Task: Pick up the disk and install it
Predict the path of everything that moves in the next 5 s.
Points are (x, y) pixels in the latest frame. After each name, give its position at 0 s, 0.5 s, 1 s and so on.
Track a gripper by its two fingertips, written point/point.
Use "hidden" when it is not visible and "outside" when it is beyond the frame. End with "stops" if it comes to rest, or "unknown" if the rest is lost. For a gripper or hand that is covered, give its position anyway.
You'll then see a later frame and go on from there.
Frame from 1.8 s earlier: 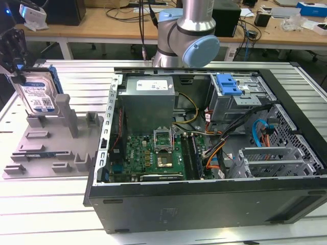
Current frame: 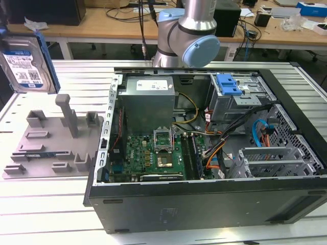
hard disk in blue caddy: (27, 64) (22, 48) (18, 40) (18, 39) (18, 39) (20, 41) (22, 43) (26, 46) (30, 48) (37, 52) (45, 55)
gripper: (7, 47)/(1, 54) outside outside outside outside outside outside outside (3, 27)/outside (10, 31)/(3, 37) (20, 34)/(13, 41)

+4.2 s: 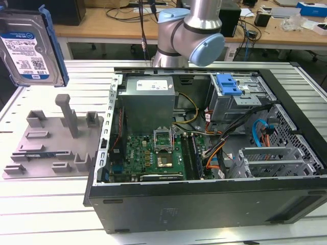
hard disk in blue caddy: (32, 50) (40, 53) (49, 56) (57, 59) (66, 63) (77, 66) (89, 70) (103, 73) (118, 77) (134, 82) (149, 86)
gripper: (5, 28)/outside (15, 32)/(8, 39) (23, 35)/(17, 42) (33, 38)/(27, 45) (44, 40)/(39, 48) (58, 44)/(53, 52) (70, 47)/(65, 55) (82, 50)/(78, 58) (96, 53)/(93, 63) (112, 57)/(110, 67) (131, 62)/(130, 72)

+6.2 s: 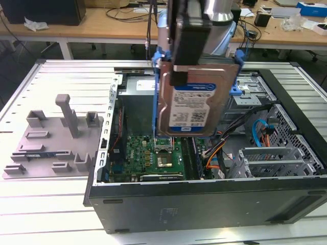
hard disk in blue caddy: (193, 98) (198, 100) (202, 101) (202, 102) (202, 102) (203, 101) (203, 101) (206, 105) (215, 106) (223, 107) (229, 107)
gripper: (173, 73)/(175, 84) (183, 76)/(185, 88) (183, 76)/(185, 88) (183, 76)/(185, 88) (183, 76)/(185, 88) (183, 76)/(185, 88) (183, 75)/(186, 88) (184, 79)/(187, 92) (194, 81)/(198, 94) (203, 81)/(207, 94) (211, 81)/(216, 94)

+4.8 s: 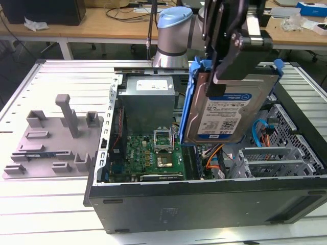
hard disk in blue caddy: (226, 107) (233, 107) (244, 107) (258, 108) (271, 108) (287, 109) (295, 109) (299, 109) (303, 110) stops
gripper: (208, 81)/(212, 94) (217, 81)/(221, 94) (227, 81)/(232, 95) (241, 82)/(248, 95) (256, 82)/(263, 95) (275, 82)/(284, 96) (284, 83)/(293, 96) (291, 83)/(300, 96) (293, 84)/(303, 97) stops

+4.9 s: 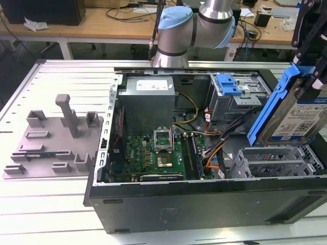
hard disk in blue caddy: (304, 110) (304, 111) (303, 112) (303, 113) (302, 114) (301, 116) (301, 117) (300, 118) (300, 120) (299, 121) (298, 122)
gripper: (293, 84)/(303, 97) (293, 84)/(302, 97) (293, 86)/(302, 99) (293, 87)/(302, 100) (292, 89)/(301, 102) (290, 91)/(299, 104) (289, 92)/(298, 105) (288, 94)/(297, 107) (288, 96)/(297, 109) (288, 97)/(297, 110) (288, 98)/(297, 111)

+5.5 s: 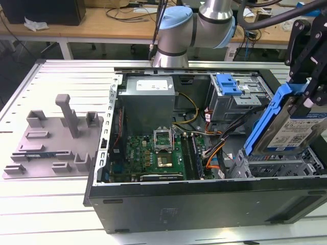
hard disk in blue caddy: (297, 124) (296, 126) (294, 128) (293, 131) (292, 133) (290, 136) (287, 140) (284, 143) (281, 148) (276, 153) (271, 158)
gripper: (287, 100)/(296, 113) (286, 102)/(295, 115) (285, 104)/(294, 117) (284, 107)/(292, 120) (282, 110)/(290, 123) (280, 115)/(288, 128) (278, 120)/(286, 133) (276, 125)/(284, 138) (275, 125)/(284, 142) (274, 125)/(284, 143) (273, 122)/(286, 146)

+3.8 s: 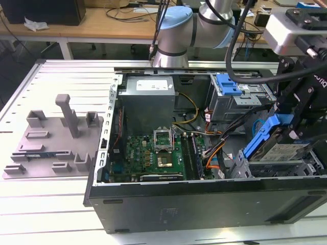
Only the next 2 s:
hard disk in blue caddy: (283, 145) (278, 151) (273, 156) (268, 161) (263, 166)

